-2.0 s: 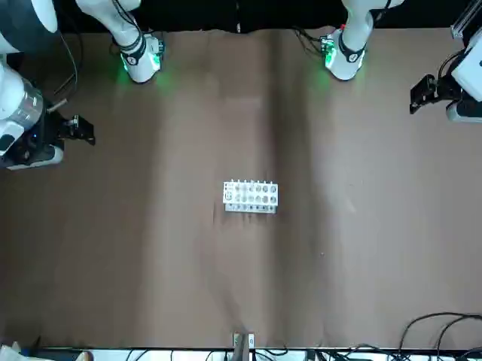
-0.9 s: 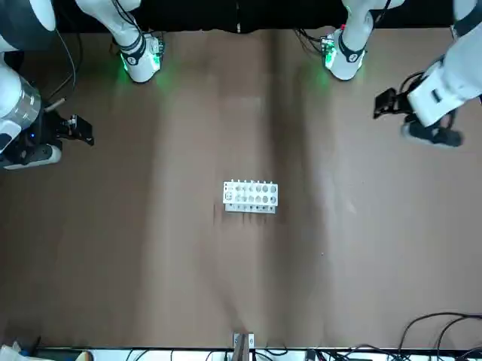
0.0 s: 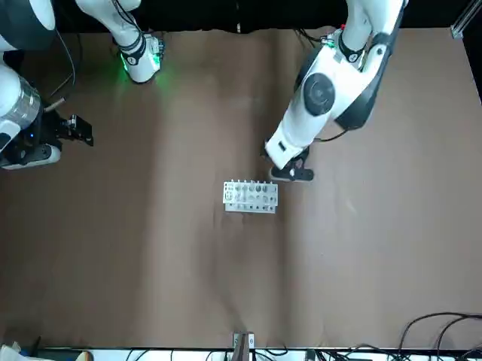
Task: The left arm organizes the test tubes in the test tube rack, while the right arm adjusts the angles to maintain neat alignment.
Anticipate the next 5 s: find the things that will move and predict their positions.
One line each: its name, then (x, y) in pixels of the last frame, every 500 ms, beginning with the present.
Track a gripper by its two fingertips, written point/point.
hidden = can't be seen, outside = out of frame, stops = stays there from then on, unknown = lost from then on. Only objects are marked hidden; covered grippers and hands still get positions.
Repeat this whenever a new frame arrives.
right gripper: (265, 159)/(262, 155) (249, 176)/(244, 173) (246, 182)/(242, 179) (248, 184)/(243, 181) stops

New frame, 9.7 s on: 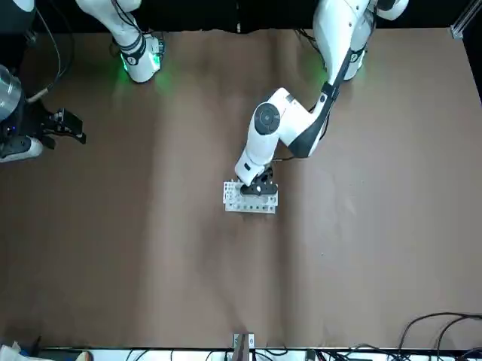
right gripper: (252, 188)/(247, 185) (251, 188)/(247, 185) (251, 187)/(248, 185) (251, 183)/(248, 181) (252, 178)/(249, 176) (252, 174)/(249, 172) (252, 170)/(249, 168) (253, 166)/(250, 164) (253, 164)/(251, 162) (255, 166)/(252, 163) (255, 170)/(252, 168)

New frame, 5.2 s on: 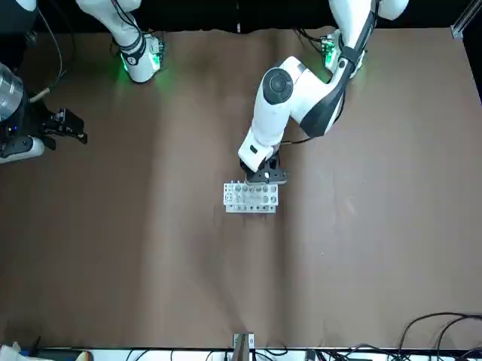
clear test tube: (255, 183) (255, 185) (255, 186) (253, 190) (253, 192) (252, 194) (252, 196) stops
left gripper: (85, 144)/(87, 139) (85, 144)/(87, 139) (85, 144)/(87, 139) (85, 144)/(87, 139) (85, 144)/(87, 139) (85, 144)/(87, 140) (85, 144)/(87, 140) (90, 145)/(92, 140) (97, 145)/(98, 140) (105, 145)/(106, 140) (136, 143)/(137, 139)
right gripper: (255, 173)/(252, 171) (255, 175)/(252, 173) (255, 177)/(252, 175) (253, 181)/(250, 179) (252, 184)/(249, 181) (253, 186)/(248, 183) (253, 188)/(247, 185) (265, 184)/(259, 180) (278, 179)/(273, 174) (293, 173)/(288, 167) (333, 155)/(328, 147)

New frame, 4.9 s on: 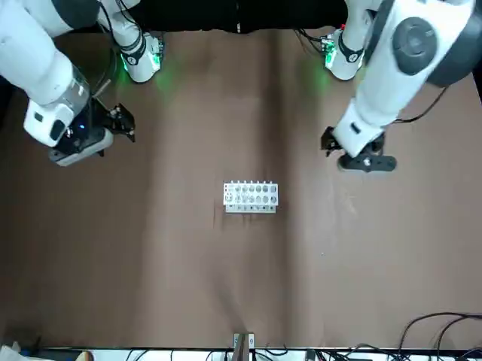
left gripper: (133, 142)/(135, 138) (152, 151)/(153, 147) (181, 162)/(183, 158) (198, 162)/(201, 159) (218, 170)/(222, 165) (233, 183)/(238, 180) (240, 188)/(245, 185) (246, 192)/(252, 190) (253, 196)/(258, 196) (250, 201)/(255, 200) (247, 205)/(253, 204)
right gripper: (328, 156)/(322, 149) (365, 144)/(362, 138) (392, 140)/(391, 135) (406, 136)/(404, 130) (424, 135)/(423, 130) (435, 134)/(433, 129) (434, 139)/(432, 134) (432, 145)/(431, 140) (431, 150)/(429, 145) stops

